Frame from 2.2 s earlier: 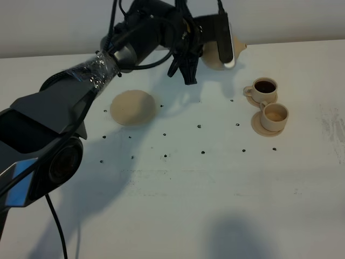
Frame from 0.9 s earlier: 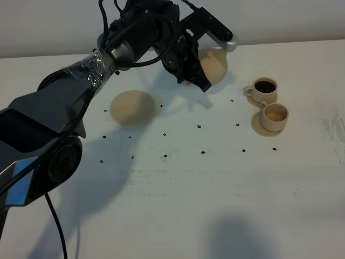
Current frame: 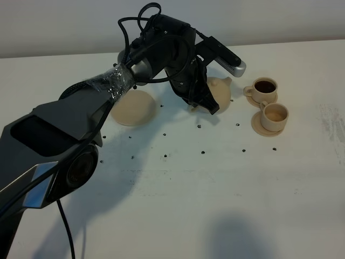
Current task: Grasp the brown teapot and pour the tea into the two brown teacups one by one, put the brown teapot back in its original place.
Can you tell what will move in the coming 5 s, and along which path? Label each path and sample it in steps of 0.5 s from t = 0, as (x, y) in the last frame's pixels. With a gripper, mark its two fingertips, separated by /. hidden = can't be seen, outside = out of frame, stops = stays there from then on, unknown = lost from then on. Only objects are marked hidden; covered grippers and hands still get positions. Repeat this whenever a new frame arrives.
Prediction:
brown teapot: (213, 95) (228, 86) (242, 78) (248, 78) (251, 85) (250, 87) (249, 86) (250, 84) (250, 83) (252, 83) (255, 83)
black robot gripper: (199, 106)/(192, 101) (210, 95)/(205, 90) (221, 84)/(218, 79) (225, 79)/(223, 73) (228, 81)/(227, 75) (227, 79)/(228, 73) (227, 76)/(229, 70) (229, 73)/(231, 67) (230, 71)/(233, 65) (233, 69)/(236, 63) (237, 68)/(241, 63)

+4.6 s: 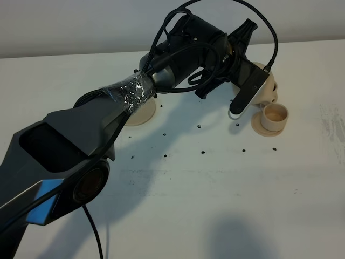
brown teapot: (253, 83) (256, 84) (257, 81) (260, 80) (262, 81) (262, 80) (264, 79) (263, 78) (263, 76) (265, 75) (266, 75)
black robot gripper: (233, 69)/(237, 63) (238, 68)/(242, 63) (241, 65)/(244, 60) (244, 64)/(248, 58) (247, 64)/(251, 59) (248, 63)/(252, 58) (251, 61)/(255, 57) (251, 60)/(255, 55) (251, 58)/(256, 53) (253, 57)/(258, 52) (255, 56)/(259, 52)

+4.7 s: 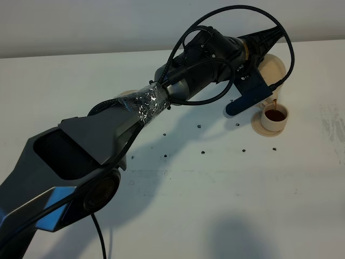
brown teapot: (266, 74) (266, 75) (267, 76) (267, 77) (266, 77) (263, 83) (247, 80) (240, 85) (234, 96) (229, 111) (230, 120)
black robot gripper: (254, 56)/(259, 51) (255, 57)/(260, 52) (256, 57)/(261, 52) (256, 58)/(261, 53) (256, 58)/(261, 53) (251, 64)/(256, 59) (226, 70)/(228, 64) (217, 86)/(215, 80) (213, 102)/(209, 97) (211, 120)/(205, 115) (212, 128)/(206, 124)

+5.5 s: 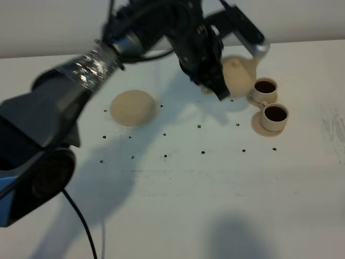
brown teapot: (234, 76) (206, 81) (168, 89) (131, 97) (121, 103) (120, 100) (122, 101) (124, 103) (127, 104) stops
black robot gripper: (212, 89)/(205, 85) (185, 98)/(178, 94) (151, 105)/(144, 101) (116, 113)/(109, 109) (108, 118)/(101, 114) (108, 116)/(101, 112) (111, 117)/(104, 113) (113, 119)/(106, 115) (116, 120)/(107, 116) (91, 116)/(79, 114) (60, 112)/(46, 112)

